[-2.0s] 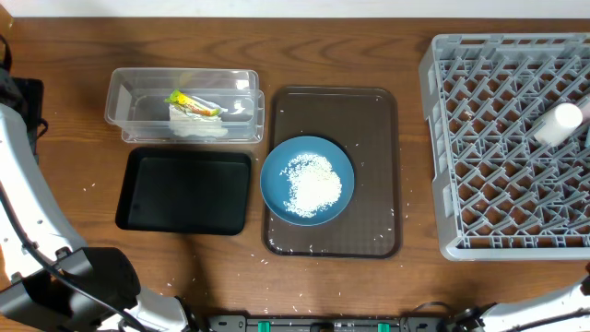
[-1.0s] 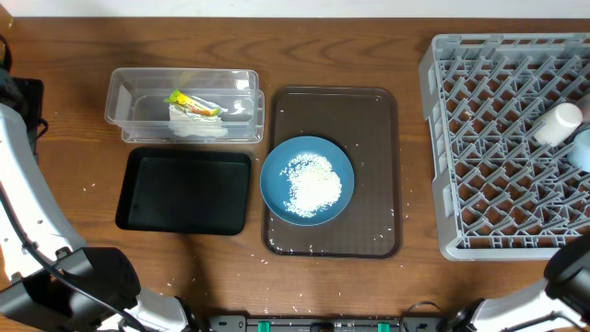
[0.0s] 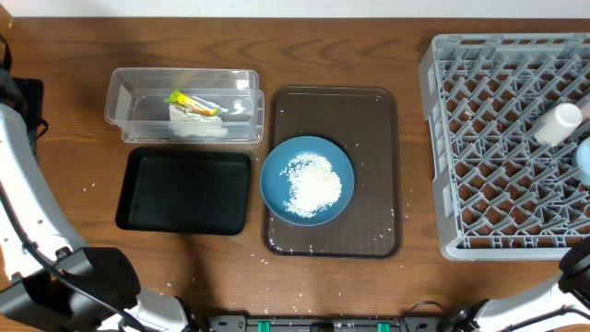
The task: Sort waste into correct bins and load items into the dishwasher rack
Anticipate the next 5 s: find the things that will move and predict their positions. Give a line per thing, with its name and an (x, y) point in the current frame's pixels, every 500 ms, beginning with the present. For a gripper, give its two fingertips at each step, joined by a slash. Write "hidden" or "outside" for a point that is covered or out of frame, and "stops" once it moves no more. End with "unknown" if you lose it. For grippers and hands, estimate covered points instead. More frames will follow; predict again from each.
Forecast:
robot's right gripper: outside outside outside outside outside outside outside outside outside outside (510, 34)/(542, 53)

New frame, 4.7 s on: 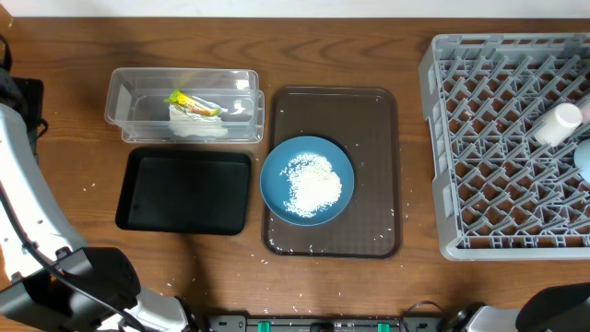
robot's left gripper: (19, 156)/(25, 106) (19, 156)/(25, 106) (19, 156)/(25, 106) (61, 159)/(71, 106) (201, 121)/(244, 97) (289, 142)/(337, 146) (332, 168)/(370, 174) (333, 174)/(360, 176) (337, 173)/(360, 175) (334, 177)/(353, 177) (339, 178)/(350, 178)
robot's right gripper: outside (464, 58)/(510, 74) (527, 52)/(580, 75) (532, 54)/(585, 77) stops

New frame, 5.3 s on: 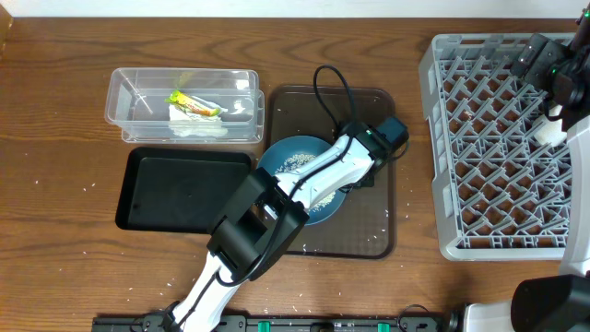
blue plate: (302, 180) (293, 174) (281, 165) (254, 160) (232, 164) (218, 168) (218, 173) (213, 170) (200, 169) (189, 171) (177, 173)
pile of white rice: (307, 184) (299, 179) (286, 172) (253, 175) (221, 178) (207, 182) (206, 186) (202, 189) (198, 192) stops
robot's left gripper: (339, 178)/(345, 179) (341, 177)/(342, 177) (332, 163)/(333, 163) (291, 139)/(292, 138) (272, 134)/(273, 134) (239, 126)/(240, 125) (236, 135)/(237, 134) (222, 126)/(222, 125) (190, 128)/(190, 127) (173, 136)/(172, 135) (153, 137)/(152, 136)

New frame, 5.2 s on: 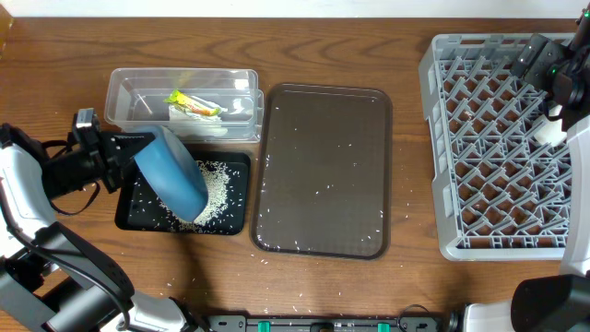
blue plate: (171, 173) (169, 171) (168, 172) (191, 159) (243, 145) (288, 159) (327, 172) (336, 179) stops
robot's left gripper: (152, 137)/(152, 136) (152, 137)/(151, 136) (153, 139)/(153, 138) (191, 139)/(192, 139) (277, 133)/(279, 132) (371, 165)/(373, 165) (370, 176)/(372, 177) (363, 172)/(377, 176) (277, 129)/(292, 128) (112, 165)/(135, 136) (76, 189)/(97, 148)
robot's right gripper: (532, 54)/(586, 77) (532, 54)/(586, 77) (532, 54)/(585, 77) (532, 54)/(585, 77) (531, 54)/(585, 77) (531, 54)/(585, 77) (531, 54)/(585, 77) (531, 54)/(585, 77) (531, 54)/(585, 78) (534, 44)/(587, 69) (475, 31)/(514, 53)

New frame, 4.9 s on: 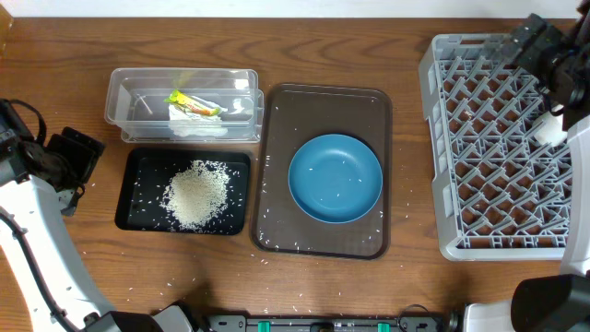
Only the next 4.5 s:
blue plate: (336, 179) (336, 179) (336, 179) (336, 179) (336, 178) (340, 160) (405, 102) (465, 43) (460, 35) (459, 42)
robot's right gripper: (505, 30)/(546, 58) (319, 118)/(352, 102) (265, 188)/(287, 160) (284, 191)/(305, 177) (294, 200)/(305, 194) (300, 195)/(300, 195) (369, 95)/(369, 95) (462, 45)/(462, 45) (440, 46)/(440, 46) (462, 50)/(462, 50)

